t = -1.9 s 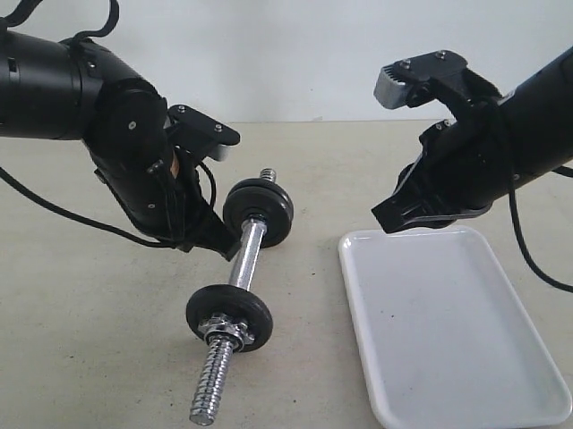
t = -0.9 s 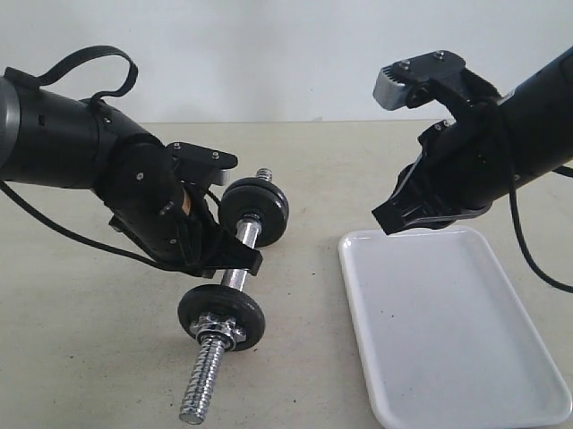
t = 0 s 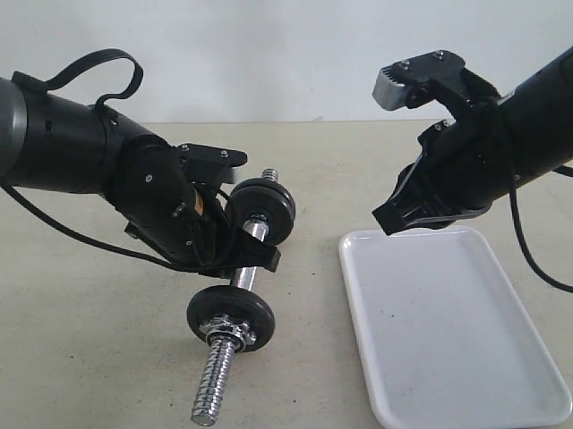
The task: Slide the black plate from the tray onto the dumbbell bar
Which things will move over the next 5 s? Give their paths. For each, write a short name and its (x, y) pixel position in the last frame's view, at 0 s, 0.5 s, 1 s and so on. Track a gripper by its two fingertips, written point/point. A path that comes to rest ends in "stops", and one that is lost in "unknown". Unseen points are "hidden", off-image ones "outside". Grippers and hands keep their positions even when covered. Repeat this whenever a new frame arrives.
chrome dumbbell with black plates: (241, 282) (270, 283) (284, 284) (290, 284) stops
robot's left gripper: (231, 274)/(234, 275) (237, 273)/(240, 274) (235, 275)/(238, 276) (224, 288)/(227, 289) (160, 298)/(163, 300) (34, 326)/(37, 328) outside outside outside outside (4, 259)/(9, 262)
robot's right gripper: (379, 226)/(380, 226) (379, 226)/(380, 226) (379, 226)/(380, 226) (379, 226)/(380, 226) (412, 265)/(413, 265) outside (420, 296)/(421, 296) (426, 225)/(427, 225) outside outside outside

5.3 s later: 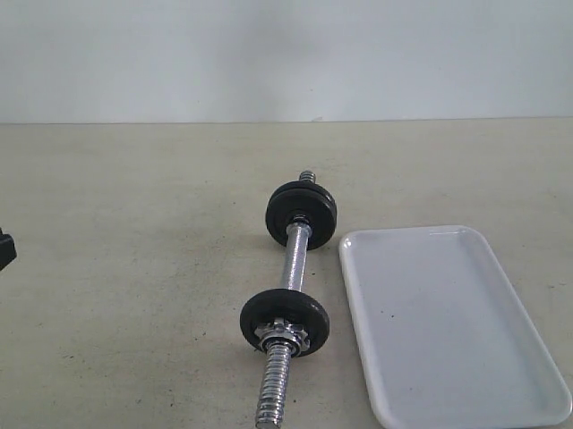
robot's left gripper: (12, 245)/(16, 249) (25, 287)/(29, 290) (25, 294)/(29, 298) stops

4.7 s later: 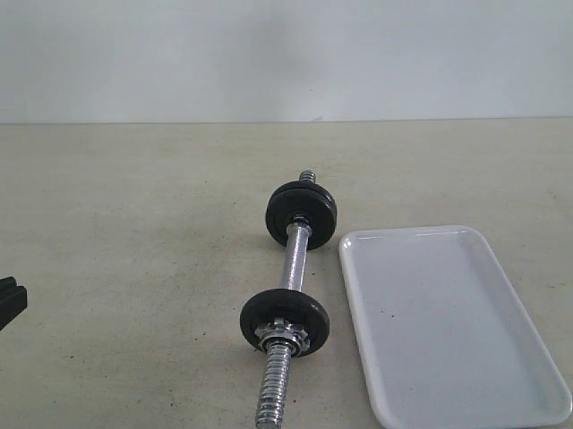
robot's left gripper: (25, 294)/(29, 298) (25, 294)/(29, 298) (25, 294)/(29, 298) outside outside outside outside outside outside outside outside

